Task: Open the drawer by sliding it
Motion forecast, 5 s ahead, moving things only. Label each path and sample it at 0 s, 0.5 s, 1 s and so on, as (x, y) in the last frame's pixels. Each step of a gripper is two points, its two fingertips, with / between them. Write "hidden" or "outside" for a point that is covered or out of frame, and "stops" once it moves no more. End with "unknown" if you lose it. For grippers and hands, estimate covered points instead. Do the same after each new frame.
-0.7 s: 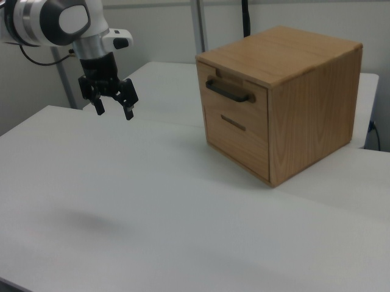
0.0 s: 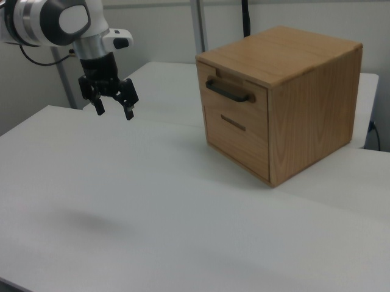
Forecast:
wooden drawer with black handle: (263, 88) (263, 88) (263, 88) (263, 88) (263, 88) (263, 88) (263, 88) (263, 88) (262, 88) (258, 91) (245, 97)
gripper: (131, 118)/(104, 114) (131, 118)/(104, 114) (150, 119)/(128, 110) (159, 111)/(159, 90) (193, 106)/(199, 81) (208, 102)/(218, 79) (216, 103)/(224, 86) (220, 100)/(226, 88) (222, 96)/(225, 91) (216, 99)/(218, 94) (200, 107)/(202, 102)

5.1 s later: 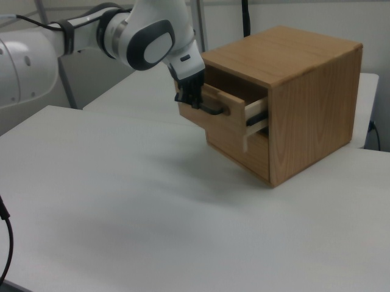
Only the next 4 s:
wooden drawer with black handle: (243, 99) (232, 104) (222, 109) (214, 113) (208, 116) stops
gripper: (197, 108)/(199, 103) (182, 115)/(184, 111) (171, 121)/(173, 117) (160, 129)/(162, 125) (145, 130)/(148, 113) (142, 119)/(135, 99) (147, 116)/(124, 107) (154, 114)/(127, 109) (146, 112)/(120, 107)

